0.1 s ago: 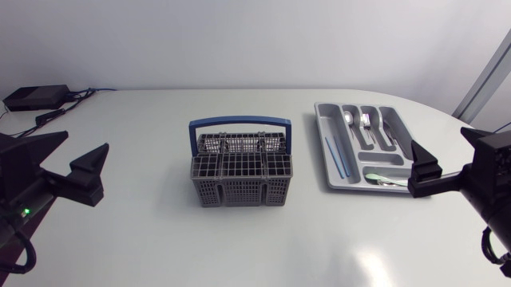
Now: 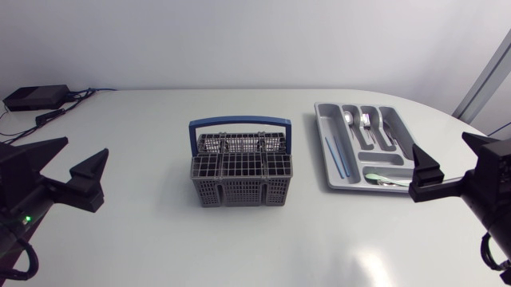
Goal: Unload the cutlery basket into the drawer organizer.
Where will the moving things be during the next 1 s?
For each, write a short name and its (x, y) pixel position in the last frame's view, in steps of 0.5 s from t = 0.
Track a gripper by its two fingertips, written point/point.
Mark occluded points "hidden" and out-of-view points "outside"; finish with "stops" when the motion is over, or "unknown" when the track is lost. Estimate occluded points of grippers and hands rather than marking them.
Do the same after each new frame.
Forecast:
robot's left gripper: (72, 144)/(119, 158) (68, 166)/(114, 174) (69, 179)/(113, 182)
robot's right gripper: (409, 147)/(462, 136) (408, 165)/(458, 160) (403, 176)/(449, 176)

